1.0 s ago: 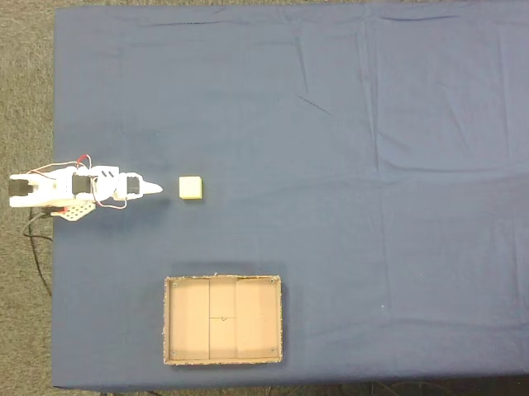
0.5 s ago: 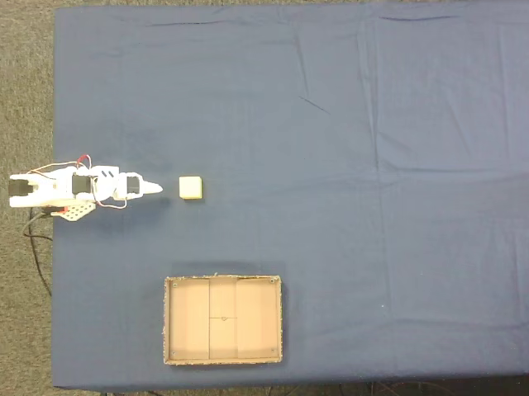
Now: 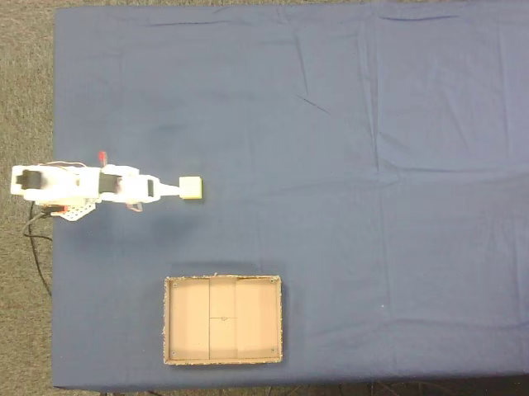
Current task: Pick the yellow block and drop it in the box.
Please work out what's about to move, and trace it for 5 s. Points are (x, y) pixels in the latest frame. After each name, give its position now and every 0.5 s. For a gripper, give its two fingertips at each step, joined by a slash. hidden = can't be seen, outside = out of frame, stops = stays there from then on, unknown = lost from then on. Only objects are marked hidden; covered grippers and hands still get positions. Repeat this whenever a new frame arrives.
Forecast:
yellow block: (190, 187) (190, 187) (178, 218) (166, 249) (199, 319) (222, 333) (231, 336) stops
gripper: (163, 194)/(142, 198) (185, 195)/(162, 200) (184, 187)/(169, 191) (171, 250)/(163, 251) (199, 318)/(187, 314) (201, 317)/(182, 311) (153, 201)/(153, 201) (167, 188)/(167, 188) stops

